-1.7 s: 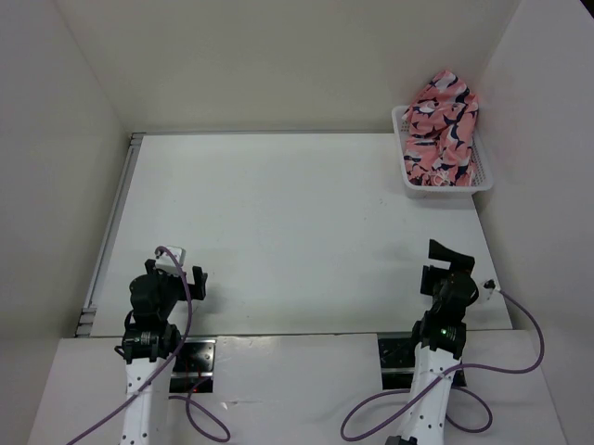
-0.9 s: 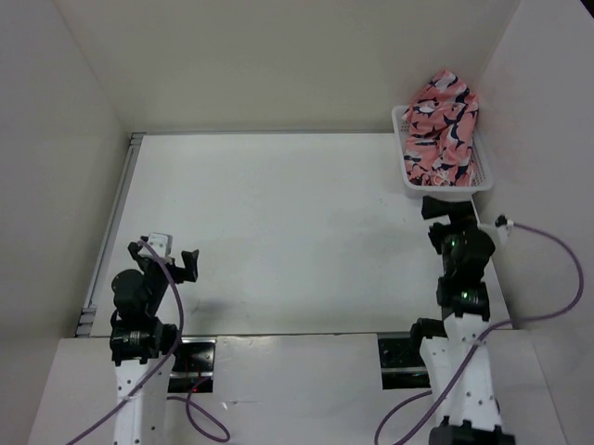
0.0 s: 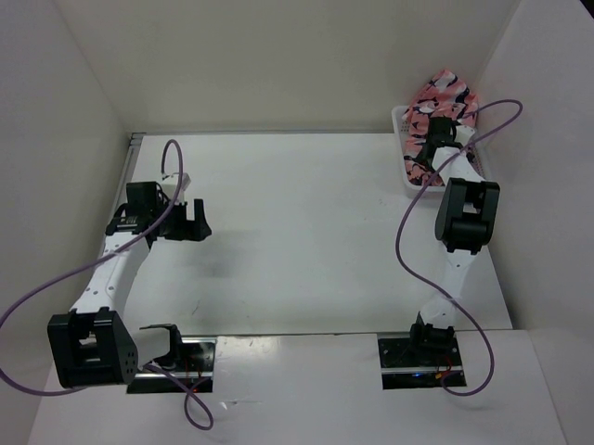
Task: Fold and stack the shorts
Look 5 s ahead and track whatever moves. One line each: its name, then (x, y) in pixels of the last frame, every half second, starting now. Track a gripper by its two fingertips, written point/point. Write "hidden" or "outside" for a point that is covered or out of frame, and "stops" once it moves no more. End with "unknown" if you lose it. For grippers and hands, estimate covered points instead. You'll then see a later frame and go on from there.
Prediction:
pink shark-print shorts: (442, 133) (435, 126) (406, 118) (331, 146) (292, 239) (292, 239) (292, 239) (287, 219) (277, 178) (271, 163) (274, 199)
robot's left gripper: (183, 229)/(210, 231) (183, 227)/(210, 229) (175, 198)/(204, 203) (154, 179)/(188, 183) (186, 213)/(216, 222) (196, 227)/(224, 235) (203, 236)/(230, 244) (220, 235)/(220, 235) (184, 128)/(184, 128) (168, 161)/(186, 164) (190, 234)/(216, 240)
robot's right gripper: (429, 166)/(452, 180) (445, 163)/(445, 163) (420, 56)/(420, 56) (383, 42)/(414, 47) (333, 181)/(363, 181) (309, 284)/(332, 282) (319, 283)/(347, 283) (332, 262)/(332, 262) (350, 96)/(350, 96) (349, 137)/(349, 137) (348, 217)/(348, 217)

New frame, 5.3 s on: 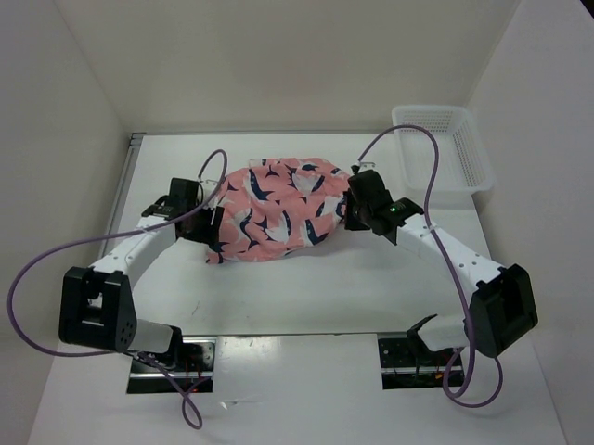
pink shark-print shorts: (277, 209) (277, 209) (277, 209) (271, 191) (254, 139) (240, 164) (279, 205) (286, 201) (300, 225) (304, 236) (304, 238)
robot's left gripper: (198, 235)/(218, 239) (203, 249)/(220, 253) (208, 259)/(218, 261) (206, 225)/(206, 225) (93, 102)/(93, 102) (77, 53)/(77, 53) (188, 106)/(188, 106) (202, 102)/(202, 102) (229, 219)/(229, 219) (244, 274)/(249, 279) (227, 258)/(240, 266)
robot's right gripper: (347, 221)/(347, 221) (349, 221)/(349, 221) (350, 220)/(350, 220) (355, 197)/(355, 197) (369, 106)/(369, 106) (352, 120)/(352, 120) (340, 150)/(340, 150) (353, 152)/(353, 152) (377, 191)/(377, 191) (380, 188)/(397, 198) (379, 179)/(404, 190)

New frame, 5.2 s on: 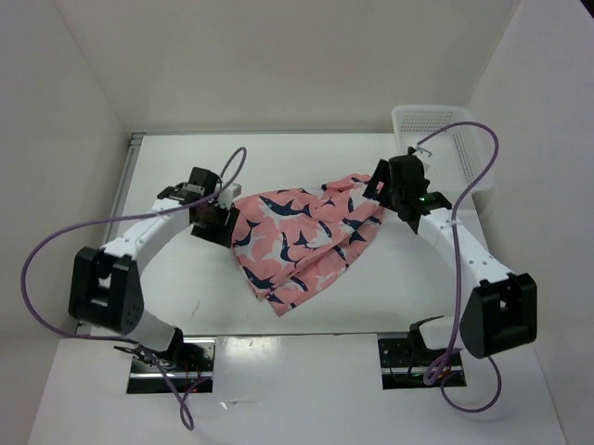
pink shark-print shorts: (304, 238) (301, 237) (293, 227) (282, 213) (283, 214) (285, 215) (286, 216) (293, 224) (304, 246) (305, 258) (298, 260)
robot's left gripper: (213, 240)/(230, 245) (224, 231)/(244, 236) (233, 207)/(233, 207) (205, 182)/(226, 185) (207, 225)/(228, 226) (221, 242)/(229, 242) (227, 247)/(227, 247) (228, 245)/(228, 245) (247, 266)/(247, 266) (253, 311)/(263, 321) (241, 258)/(256, 265)
robot's right gripper: (369, 190)/(396, 202) (355, 217)/(380, 228) (349, 219)/(369, 229) (340, 209)/(364, 221) (344, 203)/(368, 215) (349, 206)/(370, 217) (363, 215)/(365, 216) (374, 208)/(374, 208) (381, 215)/(381, 215) (380, 210)/(393, 218) (377, 202)/(377, 202)

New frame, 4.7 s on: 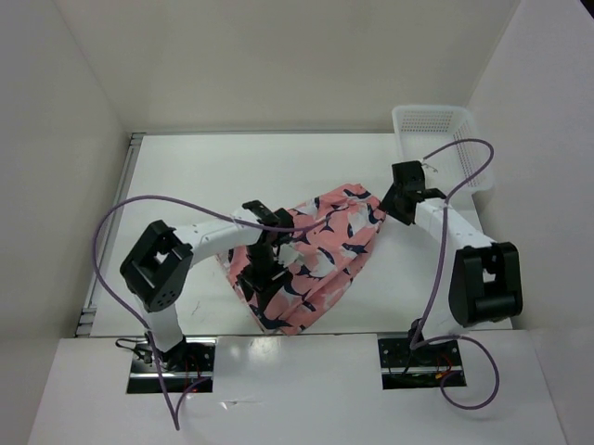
pink shark-print shorts: (302, 259) (296, 260) (277, 232) (265, 212) (265, 212) (265, 212) (265, 213) (267, 211) (273, 210) (279, 223) (279, 225)
robot's left gripper: (250, 301)/(262, 311) (249, 264)/(264, 272) (233, 211)/(249, 215) (217, 177)/(238, 180) (182, 225)/(202, 222) (188, 232)/(207, 228) (189, 241)/(204, 238) (197, 234)/(197, 234) (193, 202)/(193, 202) (211, 269)/(211, 269) (207, 266)/(210, 266)
robot's right gripper: (386, 209)/(399, 216) (346, 225)/(346, 225) (332, 220)/(332, 220) (322, 195)/(327, 197) (341, 210)/(351, 213) (343, 217)/(360, 226) (340, 223)/(353, 230) (345, 222)/(346, 222) (349, 213)/(350, 213) (363, 231)/(363, 231) (358, 239)/(373, 251)

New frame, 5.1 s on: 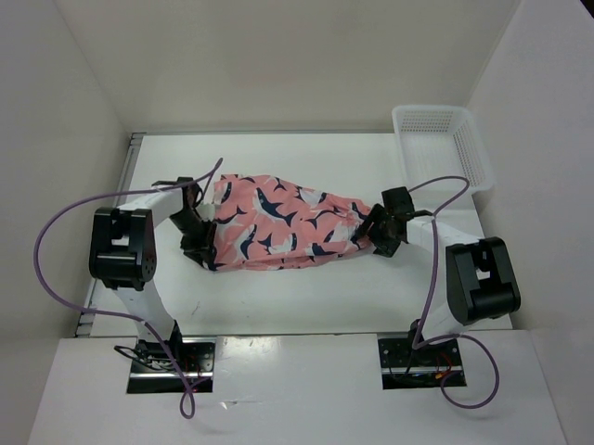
pink shark-print shorts: (279, 225) (274, 223) (270, 220) (271, 218) (293, 210) (293, 209) (275, 214) stops
robot's left gripper: (205, 265)/(212, 265) (194, 211)/(210, 211) (198, 184)/(216, 186) (191, 183)/(210, 185) (215, 192)/(234, 196) (226, 207)/(241, 210) (235, 208)/(237, 208) (202, 201)/(218, 202) (247, 197)/(263, 202) (247, 221)/(261, 226) (253, 228)/(253, 228)
robot's right gripper: (357, 237)/(374, 251) (350, 235)/(359, 243) (349, 233)/(350, 234) (350, 227)/(351, 228) (379, 207)/(380, 208) (322, 169)/(324, 169) (254, 212)/(255, 211) (214, 250)/(231, 227) (296, 218)/(320, 214) (298, 236)/(323, 233) (292, 245)/(317, 243)

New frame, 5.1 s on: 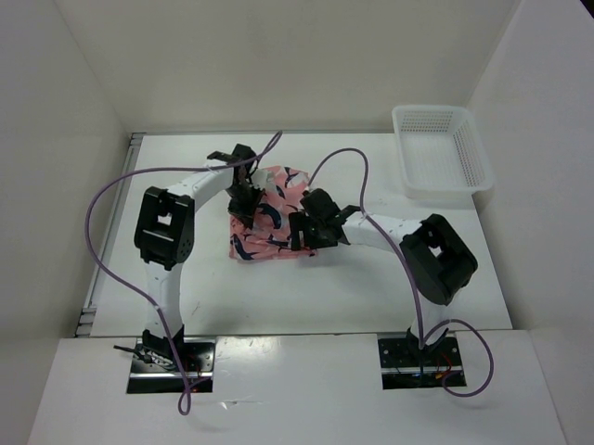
pink shark-print shorts: (273, 214) (267, 218) (260, 222) (256, 225) (256, 225) (259, 222) (263, 213) stops
robot's left gripper: (251, 227)/(251, 227) (239, 230)/(239, 230) (232, 244)/(232, 244) (231, 239)/(231, 239) (231, 239)/(231, 239) (231, 238)/(231, 238) (230, 232)/(233, 233) (217, 201)/(233, 206) (222, 201)/(235, 205) (221, 190)/(239, 195) (136, 134)/(169, 135)
robot's right gripper: (293, 248)/(317, 245) (295, 250)/(315, 248) (287, 212)/(307, 207) (271, 184)/(293, 182) (263, 183)/(276, 183) (279, 183)/(279, 183) (290, 168)/(305, 174) (306, 168)/(311, 168) (293, 237)/(293, 237) (286, 224)/(310, 221) (386, 170)/(416, 180)

